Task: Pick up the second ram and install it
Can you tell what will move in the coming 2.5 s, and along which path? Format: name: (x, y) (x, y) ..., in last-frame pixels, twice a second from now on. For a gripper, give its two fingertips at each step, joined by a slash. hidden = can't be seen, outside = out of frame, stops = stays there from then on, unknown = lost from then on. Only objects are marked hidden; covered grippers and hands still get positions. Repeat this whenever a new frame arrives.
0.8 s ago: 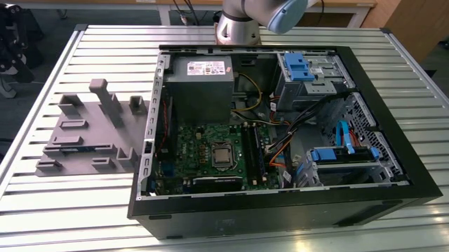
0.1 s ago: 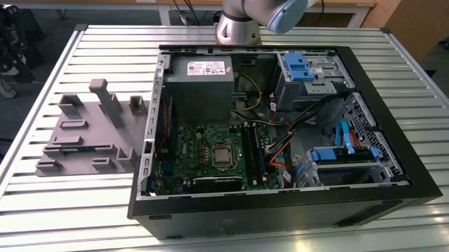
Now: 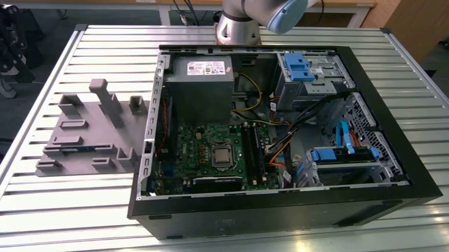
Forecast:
gripper: (27, 82)/(27, 82) (29, 79)/(24, 86) (31, 75)/(22, 90) (33, 76)/(22, 92) (32, 79)/(21, 96) (34, 83)/(23, 100)

